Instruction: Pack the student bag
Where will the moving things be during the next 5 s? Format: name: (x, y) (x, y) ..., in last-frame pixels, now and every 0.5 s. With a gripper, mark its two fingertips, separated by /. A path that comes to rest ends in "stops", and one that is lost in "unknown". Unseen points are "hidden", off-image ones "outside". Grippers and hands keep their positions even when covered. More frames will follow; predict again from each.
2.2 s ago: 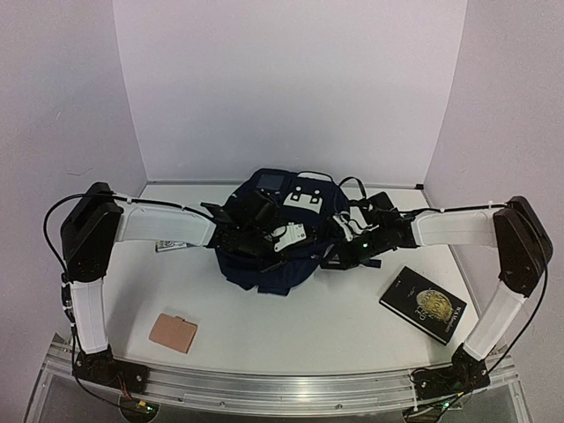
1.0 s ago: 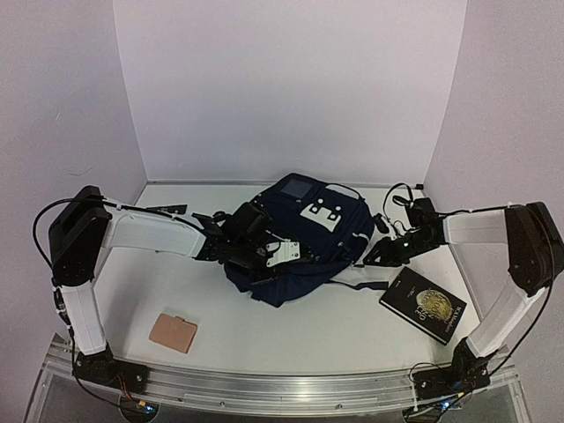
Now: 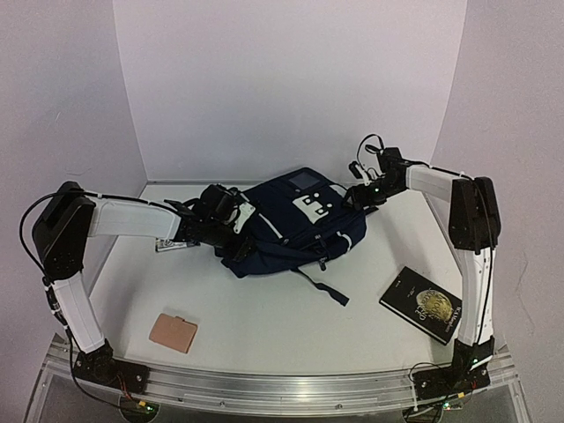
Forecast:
navy blue backpack: (293, 223) (306, 220) (306, 227) (306, 227) (306, 227) (306, 227) (306, 227) (306, 227) (310, 227) (314, 226) (315, 227)
robot's left gripper: (240, 239)/(254, 250) (244, 224)/(257, 230) (262, 224)/(280, 231) (299, 247)/(319, 253) (302, 244)/(319, 249) (298, 253)/(312, 256) (301, 251)/(302, 252) (272, 241)/(273, 241) (269, 241)/(270, 241) (283, 244)/(284, 244) (288, 245)/(289, 245)
robot's right gripper: (343, 206)/(360, 202) (374, 218)/(375, 219) (373, 232)/(374, 233) (372, 232)/(373, 233) (372, 232)/(373, 233) (372, 232)/(373, 233) (373, 232)/(373, 233) (378, 230)/(379, 230) (387, 213)/(388, 213) (385, 193)/(399, 193) (337, 237)/(349, 227)

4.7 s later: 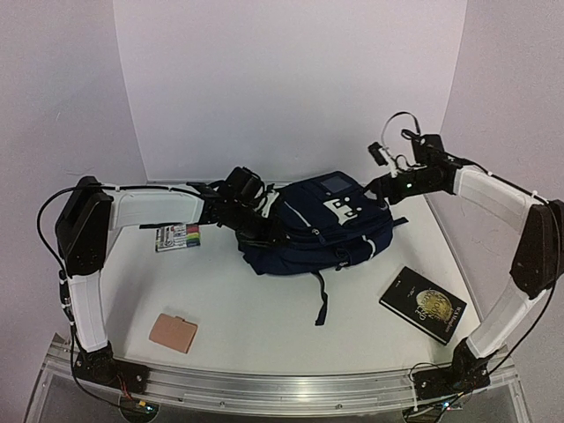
navy blue backpack: (316, 226) (315, 228) (315, 229) (316, 229) (316, 229) (318, 230) (321, 229) (324, 230) (326, 232) (324, 230) (319, 224)
robot's left gripper: (287, 244)/(288, 244) (291, 246)/(292, 246) (306, 252)/(306, 252) (309, 252)/(309, 252) (309, 250)/(310, 250) (297, 245)/(297, 245) (285, 239)/(286, 239) (296, 247)/(297, 247) (293, 246)/(294, 246) (269, 221)/(270, 221) (268, 208)/(269, 208)
robot's right gripper: (359, 197)/(372, 191) (348, 248)/(360, 239) (362, 220)/(373, 210) (322, 235)/(328, 221) (318, 242)/(320, 236) (334, 239)/(334, 238) (356, 233)/(361, 218) (318, 239)/(323, 218) (321, 237)/(321, 237) (329, 226)/(329, 226) (322, 214)/(322, 213)

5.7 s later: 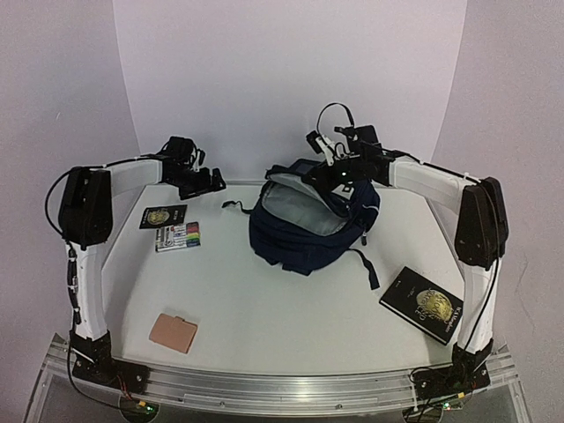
large black hardcover book with gold moon: (423, 304) (423, 304) (423, 304) (423, 304) (411, 300) (380, 292) (374, 288) (379, 287) (384, 286) (382, 285) (377, 285)
robot's left gripper: (200, 194)/(225, 187) (194, 193)/(220, 185) (290, 236)/(315, 238) (305, 251)/(331, 255) (299, 251)/(326, 254) (303, 279)/(324, 279) (314, 287)/(331, 284) (333, 290)/(346, 289) (342, 297)/(351, 299) (349, 289)/(358, 294) (301, 207)/(311, 210)
robot's right gripper: (305, 179)/(313, 174) (344, 180)/(366, 166) (433, 272)/(452, 261) (463, 317)/(475, 301) (444, 301)/(448, 288) (406, 271)/(412, 254) (405, 264)/(421, 262) (397, 276)/(408, 281) (406, 267)/(413, 269) (415, 243)/(421, 242) (367, 193)/(378, 192)

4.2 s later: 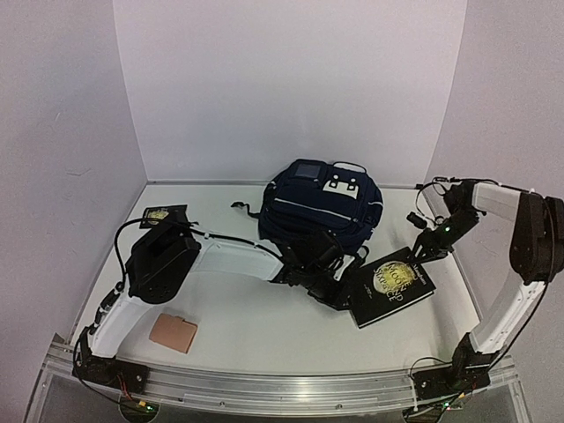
large black hardcover book with gold moon: (386, 286) (380, 285) (377, 285) (377, 285) (375, 287) (374, 288) (374, 288) (374, 287) (368, 280) (363, 271) (359, 263)
robot's left gripper: (346, 304)/(355, 307) (347, 266)/(356, 271) (301, 221)/(314, 225) (323, 305)/(336, 313) (332, 298)/(344, 304) (332, 297)/(345, 303) (333, 296)/(346, 302) (333, 295)/(346, 302) (330, 295)/(344, 302) (316, 266)/(336, 278) (330, 277)/(342, 282)
robot's right gripper: (410, 262)/(416, 262) (405, 226)/(411, 225) (378, 212)/(391, 210) (406, 271)/(417, 270) (408, 266)/(409, 266) (405, 276)/(408, 277) (402, 275)/(411, 278) (407, 275)/(408, 276) (407, 271)/(407, 271) (396, 245)/(396, 245) (387, 235)/(387, 235)

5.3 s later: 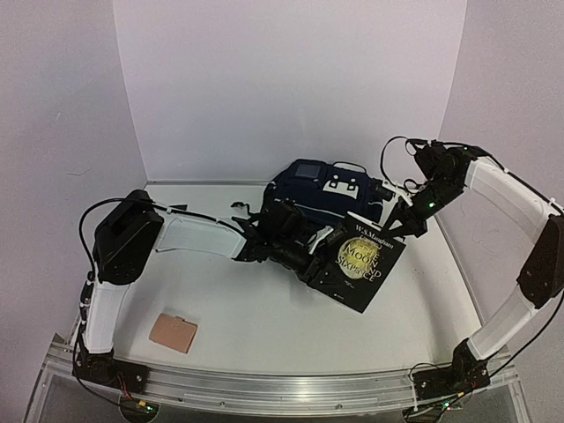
navy blue backpack: (320, 217) (320, 217) (320, 217) (320, 217) (320, 217) (320, 217) (312, 221) (310, 220) (307, 221) (300, 225) (293, 229)
large black hardcover book with gold moon: (355, 262) (353, 265) (350, 269) (298, 227) (228, 197) (213, 209) (231, 213) (261, 217) (276, 216) (279, 212) (282, 209)
robot's left gripper: (334, 275)/(343, 283) (318, 255)/(328, 273) (332, 265)/(333, 267) (278, 224)/(281, 224) (212, 198)/(216, 196) (201, 213)/(205, 211) (213, 222)/(217, 218) (254, 222)/(256, 218) (247, 222)/(248, 218) (255, 215)/(255, 210) (269, 213)/(270, 209)
robot's right gripper: (382, 235)/(382, 235) (380, 237)/(380, 237) (377, 235)/(377, 233) (345, 188)/(356, 174) (297, 227)/(305, 212) (301, 229)/(302, 227) (288, 184)/(288, 184) (288, 165)/(288, 165) (287, 160)/(287, 160) (278, 162)/(278, 162) (276, 170)/(276, 170)

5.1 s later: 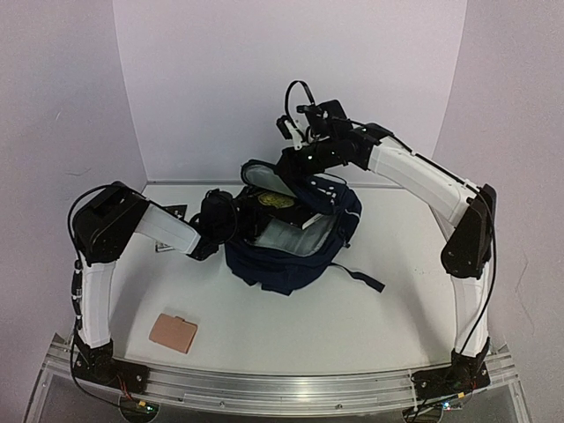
navy blue backpack: (293, 230) (298, 230) (305, 229) (317, 233) (329, 236) (336, 238) stops
large black hardcover book with gold moon: (283, 208) (293, 209) (303, 211) (313, 213) (323, 215) (329, 217) stops
small black booklet with gold emblem: (163, 216) (163, 216) (163, 216) (163, 216) (163, 216) (163, 216) (163, 216) (182, 225) (213, 241) (236, 257) (239, 260)
pack of colored markers: (178, 237) (178, 237) (178, 237) (178, 237) (178, 237) (178, 237) (178, 237) (191, 246) (214, 262) (229, 283) (230, 285)
robot's left gripper: (271, 212)/(271, 207) (290, 204)/(291, 200) (282, 215)/(290, 193) (203, 185)/(221, 157) (139, 207)/(164, 191) (133, 212)/(158, 204) (143, 203)/(166, 196) (153, 221)/(171, 216) (196, 246)/(216, 246) (219, 254)/(239, 268) (225, 249)/(243, 266)
robot's right gripper: (276, 170)/(276, 170) (276, 174)/(276, 174) (310, 159)/(310, 159) (333, 173)/(333, 173) (345, 203)/(345, 203) stops

